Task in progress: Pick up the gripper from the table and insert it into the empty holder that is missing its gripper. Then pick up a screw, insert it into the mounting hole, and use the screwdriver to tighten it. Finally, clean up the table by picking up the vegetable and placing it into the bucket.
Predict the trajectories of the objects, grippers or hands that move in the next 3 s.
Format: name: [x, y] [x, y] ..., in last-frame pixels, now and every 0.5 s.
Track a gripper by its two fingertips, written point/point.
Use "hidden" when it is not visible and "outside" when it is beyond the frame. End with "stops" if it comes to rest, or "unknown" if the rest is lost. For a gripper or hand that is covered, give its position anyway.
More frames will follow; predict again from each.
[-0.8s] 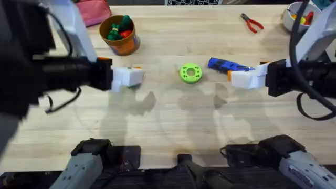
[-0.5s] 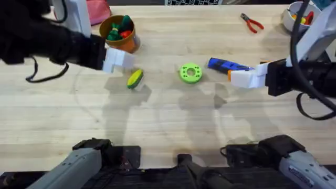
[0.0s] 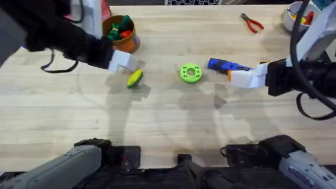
yellow and green toy vegetable: [135, 79] [135, 79] [134, 79] [130, 70] [118, 40] [119, 27] [122, 32]
robot's left gripper: [107, 60]/[133, 65] [123, 71]/[145, 77] [130, 78]/[143, 82] [135, 74]/[135, 74] [123, 38]/[123, 38] [120, 22]/[120, 22] [109, 24]/[134, 26]

